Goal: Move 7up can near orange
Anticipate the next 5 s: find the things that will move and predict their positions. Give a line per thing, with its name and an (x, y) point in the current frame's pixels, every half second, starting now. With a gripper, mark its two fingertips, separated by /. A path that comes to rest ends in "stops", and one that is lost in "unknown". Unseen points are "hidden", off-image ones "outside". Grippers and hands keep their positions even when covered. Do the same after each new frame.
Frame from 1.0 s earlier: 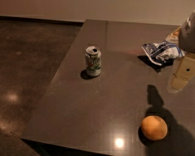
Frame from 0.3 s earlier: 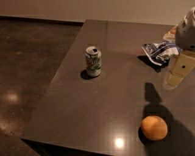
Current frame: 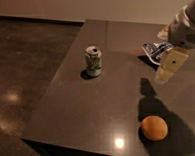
7up can: (93, 62) (93, 62) (93, 62) (93, 62) (93, 62) (93, 62) (93, 62) (94, 61) (97, 60) (108, 61) (119, 65)
robot gripper: (159, 82)/(159, 70) (141, 76)/(142, 63) (123, 73)/(126, 58) (113, 73)/(116, 58) (102, 74)/(106, 58) (94, 74)/(98, 57) (91, 73)/(95, 56) (92, 66)/(95, 58) (96, 63)/(99, 57) (107, 65)/(108, 58) (119, 69)/(120, 62)

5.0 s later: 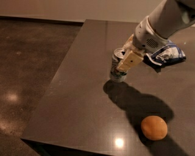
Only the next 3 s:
7up can: (119, 65) (130, 71) (137, 78) (142, 85) (147, 92) (150, 93) (153, 94)
robot gripper: (119, 69)/(120, 62) (130, 76)/(130, 67) (138, 83)/(137, 74) (143, 90)/(142, 80) (148, 97)/(147, 86) (151, 99)/(150, 87) (153, 101)/(152, 89)

